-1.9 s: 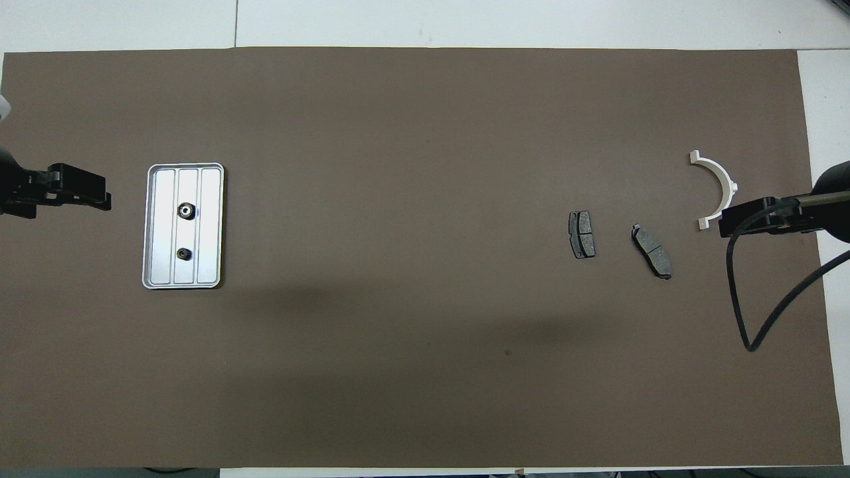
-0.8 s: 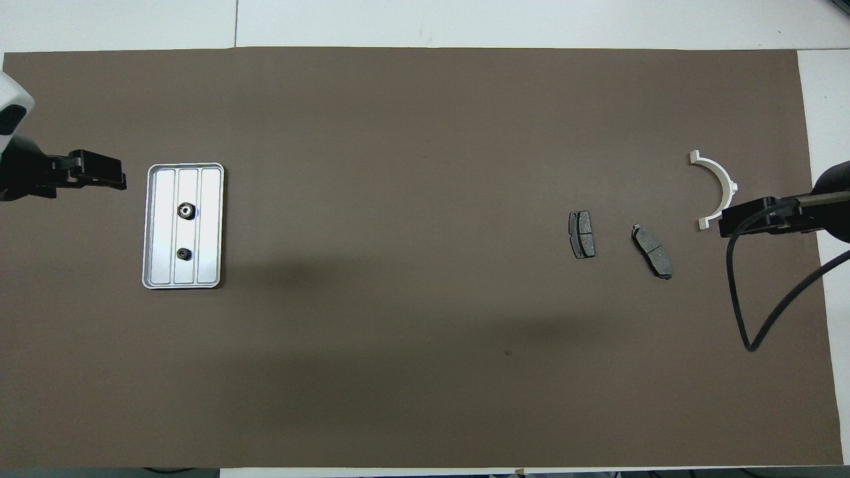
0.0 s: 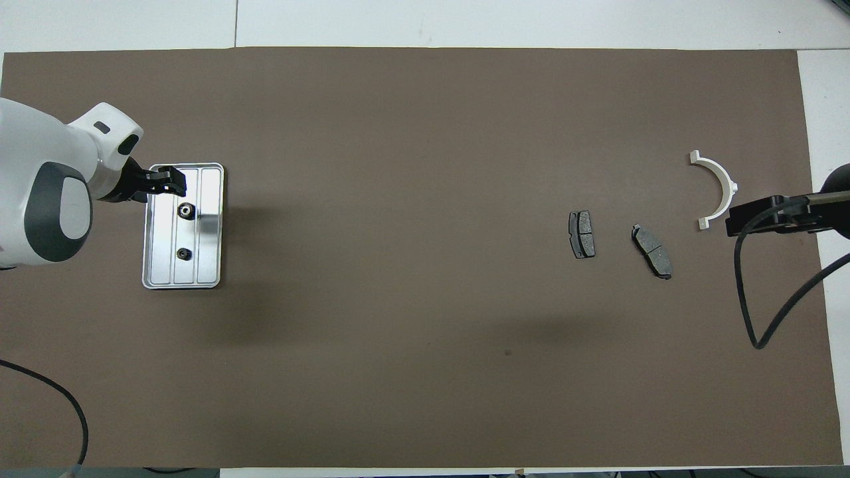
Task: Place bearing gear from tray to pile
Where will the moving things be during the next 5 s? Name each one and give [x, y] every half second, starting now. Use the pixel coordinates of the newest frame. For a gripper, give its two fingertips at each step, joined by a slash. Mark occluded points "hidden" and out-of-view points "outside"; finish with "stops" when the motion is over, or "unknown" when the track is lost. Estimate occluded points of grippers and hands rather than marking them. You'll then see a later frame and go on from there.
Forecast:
larger black bearing gear: [186, 210] [186, 210] [186, 210] [186, 210] [217, 191] hidden hidden hidden [373, 234] stops
robot's left gripper: [180, 189]/[143, 195] [193, 195]/[159, 201] [198, 204]/[165, 210] [197, 207]/[172, 211] [202, 197]/[185, 201] [332, 201]/[315, 208] [378, 222]/[363, 230] [380, 227]/[364, 235] [353, 219]/[308, 236] [247, 232]/[198, 236] [196, 235]/[155, 236]
robot's right gripper: [808, 224]/[733, 226] [811, 224]/[736, 226] [804, 228]/[730, 231] [715, 219]/[652, 227] [678, 218]/[620, 219] [661, 225]/[604, 218] [661, 225]/[604, 218] [661, 225]/[604, 218] [656, 226]/[599, 219] [561, 248]/[507, 232] [475, 244]/[426, 227]

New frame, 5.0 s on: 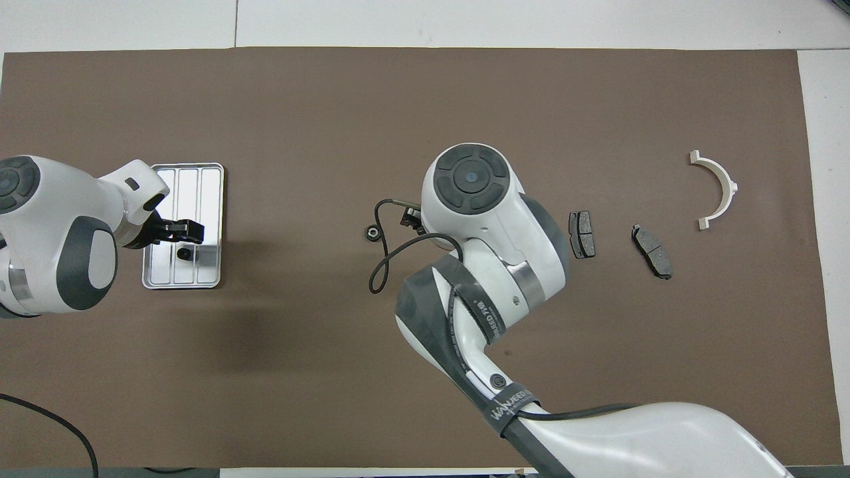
smaller black bearing gear: [183, 254] [183, 254] [183, 254] [183, 254] [183, 254] [180, 241] [196, 227] [250, 217] [320, 214] hidden [379, 232]
robot's left gripper: [196, 235]/[156, 236] [201, 248]/[166, 249] [197, 250]/[168, 252] [195, 253]/[171, 254] [190, 254]/[178, 255] [182, 239]/[171, 240] [200, 228]/[188, 231] [238, 218]/[226, 222] [363, 225]/[352, 230] [385, 229]/[374, 234] [379, 225]/[353, 236]
robot's right gripper: [474, 244]/[424, 227] [422, 240]/[378, 223] [402, 236]/[359, 220] [394, 242]/[353, 227] [390, 238]/[356, 225] [383, 234]/[359, 225] [379, 230]/[364, 224] [467, 190]/[448, 186] [668, 137]/[645, 141] [655, 146]/[636, 150] [646, 153]/[629, 156]

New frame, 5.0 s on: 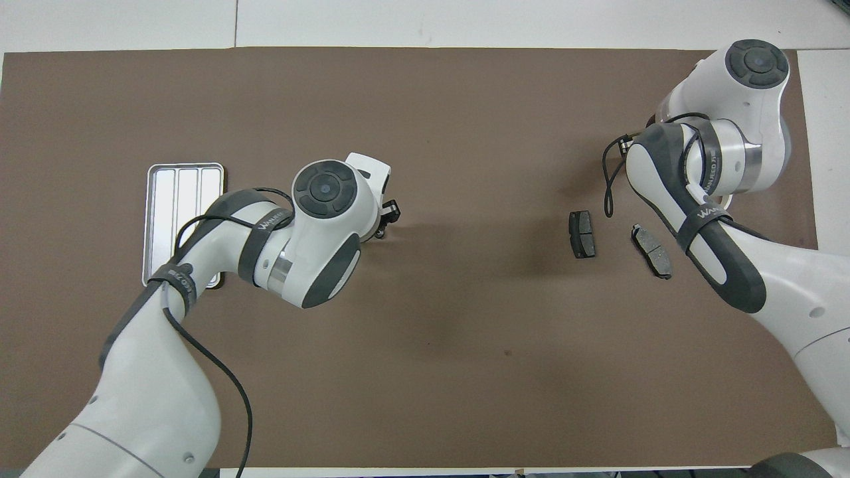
robot's left gripper: [378, 223]/[351, 235] [223, 194]/[166, 218] [160, 204]/[99, 228] [148, 196]/[88, 219] [151, 203]/[89, 222] [156, 204]/[93, 222] [167, 205]/[104, 222] [145, 200]/[78, 218] [134, 210]/[64, 219] stops
robot's right gripper: [645, 153]/[629, 156] [640, 153]/[624, 156] [648, 150]/[607, 158] [581, 170]/[528, 170] [465, 227]/[413, 214] [403, 251]/[358, 236] [401, 241]/[358, 227] [397, 239]/[358, 227] [396, 234]/[364, 224] [385, 230]/[372, 226] [393, 229]/[382, 226]

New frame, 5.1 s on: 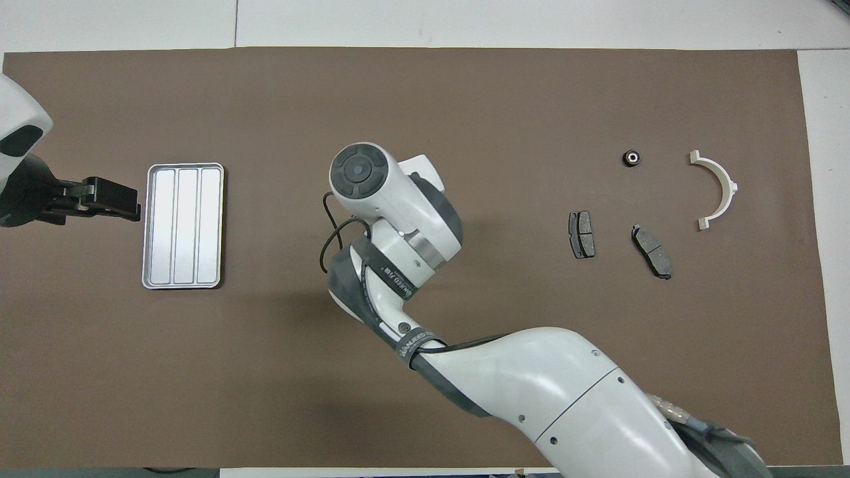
robot's right gripper: [405, 224]/[394, 221] [553, 141]/[539, 142] [587, 152]/[576, 153] [588, 155]/[572, 156] [610, 141]/[564, 146] [636, 133]/[588, 137] [672, 132]/[617, 140] [746, 188]/[676, 198] [791, 225]/[718, 232] [793, 225]/[720, 232] [798, 208]/[723, 216]

